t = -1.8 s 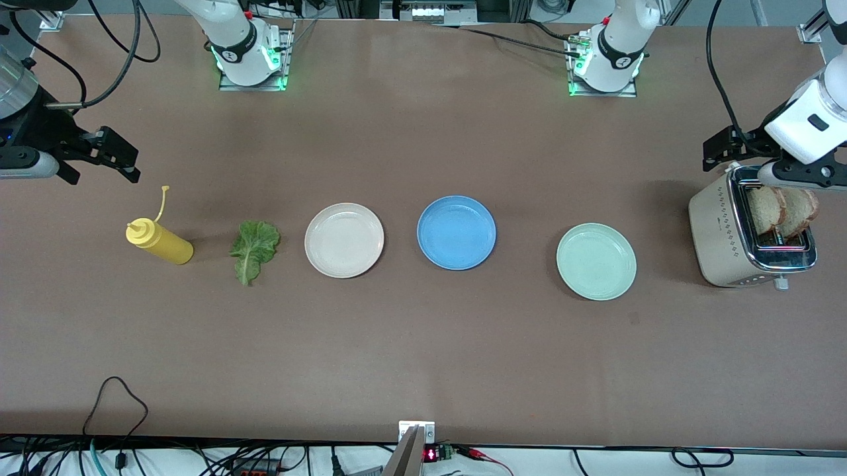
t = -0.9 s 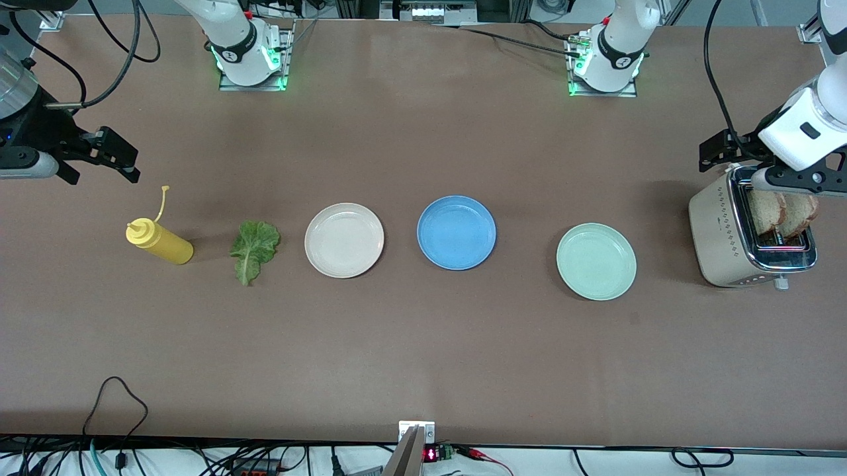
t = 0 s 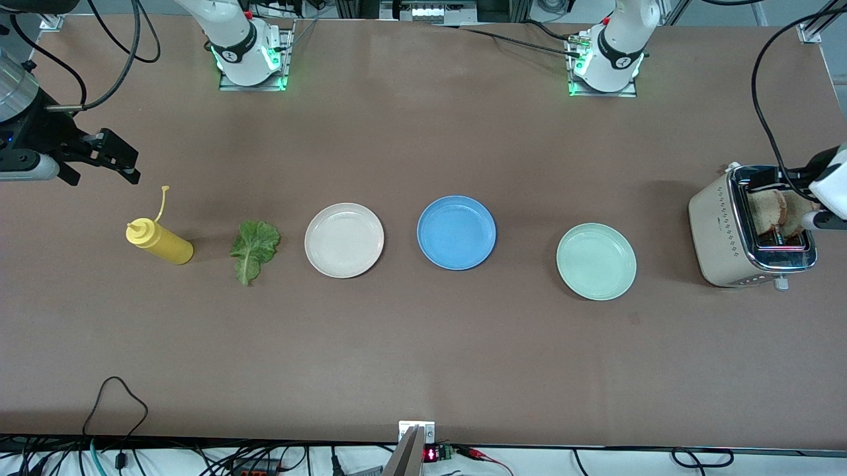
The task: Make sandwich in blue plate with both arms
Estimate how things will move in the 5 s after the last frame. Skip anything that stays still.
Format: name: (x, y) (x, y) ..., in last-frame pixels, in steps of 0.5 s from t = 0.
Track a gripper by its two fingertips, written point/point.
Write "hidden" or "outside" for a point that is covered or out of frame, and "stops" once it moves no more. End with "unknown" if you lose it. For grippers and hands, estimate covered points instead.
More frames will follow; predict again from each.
bread slice: (766, 212) (766, 212) (766, 212) (764, 211) (781, 199) (774, 193) (682, 201) (588, 214) (505, 228) (460, 235) (454, 232)
robot's left gripper: (750, 189)/(801, 191) (759, 206)/(805, 209) (755, 205)/(791, 208) (767, 203)/(772, 204) (790, 191)/(793, 191) (813, 170)/(817, 171) (703, 189)/(707, 190) (582, 184)/(585, 185) (507, 221)/(508, 222) (474, 229)/(475, 230) (470, 228)/(470, 229)
robot's right gripper: (79, 181)/(134, 180) (86, 188)/(141, 187) (95, 195)/(148, 194) (92, 195)/(146, 194) (91, 195)/(144, 194) (90, 195)/(144, 194) (90, 195)/(144, 194) (92, 201)/(145, 200) (154, 233)/(198, 230) (198, 258)/(236, 255) (220, 268)/(256, 264)

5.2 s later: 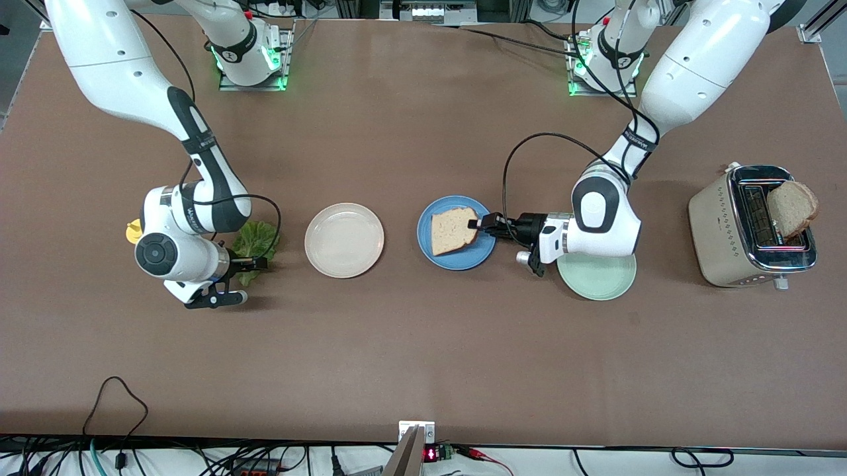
green lettuce leaf: (253, 246) (254, 244) (240, 242) (276, 228) (369, 210) (432, 225) (455, 235) (458, 241) stops
robot's left gripper: (468, 225)/(469, 226) (466, 221)/(467, 223) (473, 219)/(484, 231) (516, 203)/(536, 224) (583, 210)/(613, 234) (646, 227)/(687, 252) (658, 231)/(711, 245) (691, 234)/(746, 241) (694, 226)/(749, 232) stops
robot's right gripper: (224, 271)/(258, 267) (239, 273)/(248, 272) (233, 275)/(236, 275) (277, 253)/(279, 252) (369, 229)/(370, 227) (439, 252)/(440, 249) (467, 244)/(468, 242) (446, 259)/(460, 237) (358, 282)/(391, 249) (170, 257)/(212, 218) (66, 243)/(86, 197)

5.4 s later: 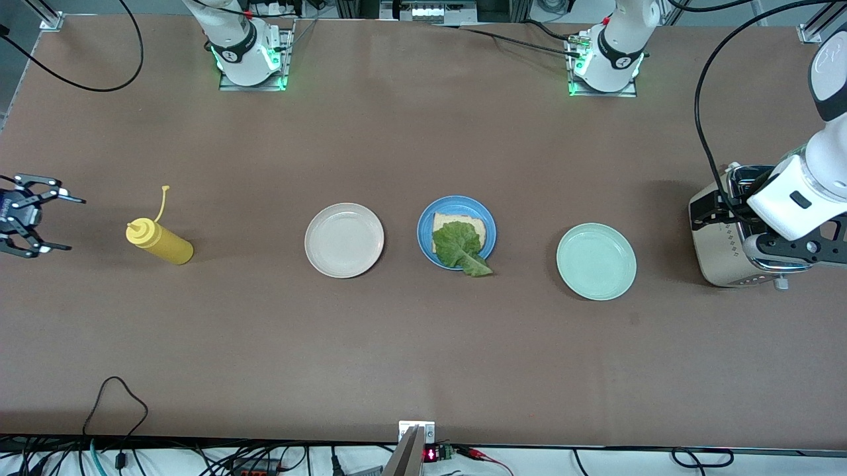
yellow mustard bottle: (160, 241) (160, 241) (160, 241) (164, 245) (167, 252) (162, 260) (203, 268) (271, 272) (329, 263) (359, 251) (369, 244)
robot's right gripper: (73, 247)/(87, 204) (110, 250)/(124, 215) (134, 263)/(148, 229) (165, 267)/(174, 233) (183, 266)/(189, 241) (184, 272)/(185, 253) (215, 277)/(215, 256) (271, 282)/(274, 262) (325, 272)/(331, 253) (355, 265)/(360, 248) (362, 261)/(365, 244)

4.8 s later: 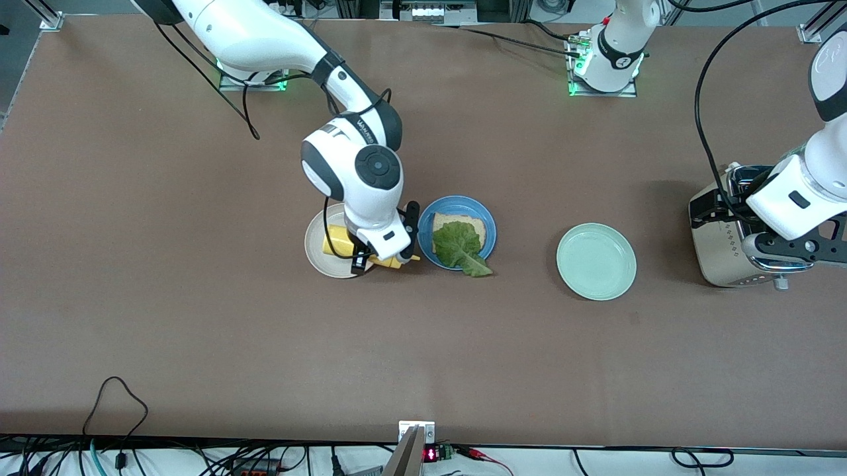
yellow mustard bottle: (363, 247) (376, 241) (374, 242) (336, 258) (229, 264) (219, 263) (210, 261) stops
robot's right gripper: (358, 264)/(361, 247) (366, 258)/(369, 242) (365, 259)/(368, 243) (318, 274)/(323, 254) (238, 278)/(241, 254) (207, 272)/(206, 250) (219, 271)/(219, 252) (228, 268)/(229, 251) (224, 271)/(226, 249) (182, 280)/(189, 245) (122, 270)/(126, 230)

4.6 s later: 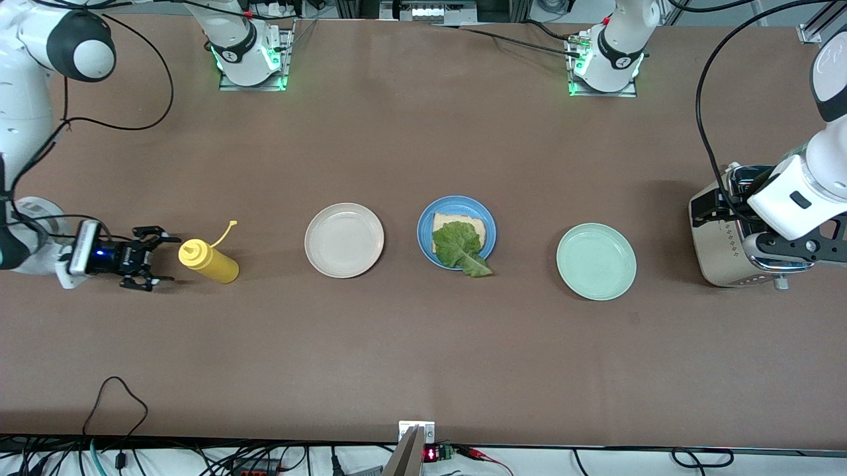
bread slice: hidden hidden hidden hidden (791, 210) (790, 210) (789, 209) (809, 201) (807, 192) (691, 198) (568, 205)
robot's left gripper: (695, 222)/(751, 228) (700, 219)/(754, 225) (705, 208)/(757, 211) (757, 213)/(812, 213) (796, 213)/(844, 217) (787, 202)/(817, 207) (792, 205)/(798, 206) (821, 191)/(827, 192) (826, 178)/(834, 179) (696, 191)/(701, 194) (563, 187)/(565, 189)
robot's right gripper: (172, 276)/(179, 241) (104, 268)/(110, 228) (40, 248)/(60, 207) (57, 232)/(100, 203) (55, 181)/(111, 168) (41, 145)/(101, 136) (45, 147)/(104, 142) (44, 148)/(103, 142) (47, 146)/(107, 142) (52, 139)/(109, 139) (52, 139)/(109, 139)

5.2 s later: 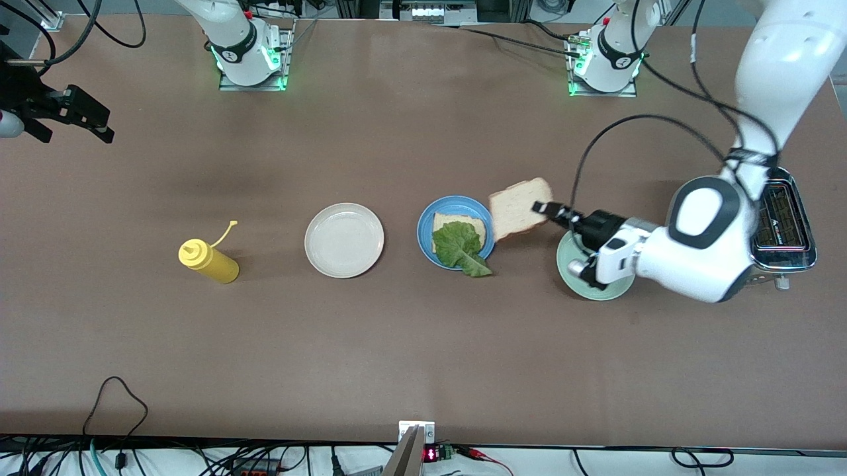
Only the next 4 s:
bread slice: (520, 208) (487, 219) (453, 231) stops
robot's left gripper: (531, 206)/(533, 207) (467, 223)/(469, 224) (464, 229)/(465, 230) (471, 230)/(484, 237) (497, 221)/(522, 233) (562, 220)/(597, 239) (642, 224)/(690, 236) (703, 200)/(760, 205) (700, 170)/(756, 176)

